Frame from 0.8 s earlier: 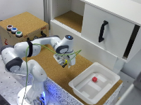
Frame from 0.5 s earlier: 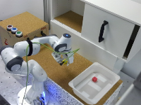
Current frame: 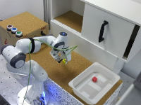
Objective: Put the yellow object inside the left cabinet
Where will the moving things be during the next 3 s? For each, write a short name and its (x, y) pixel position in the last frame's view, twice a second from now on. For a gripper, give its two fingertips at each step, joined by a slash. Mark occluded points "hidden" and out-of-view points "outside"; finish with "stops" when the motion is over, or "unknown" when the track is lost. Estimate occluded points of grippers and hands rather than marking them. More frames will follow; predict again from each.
yellow block: (65, 61) (65, 61) (65, 61) (65, 61) (65, 61) (66, 54) (67, 43)
gripper: (67, 61)/(62, 56) (67, 62)/(63, 57) (67, 61)/(62, 57) (68, 60)/(62, 56) (67, 59)/(64, 57) (68, 53)/(66, 52) (69, 38)/(67, 37)

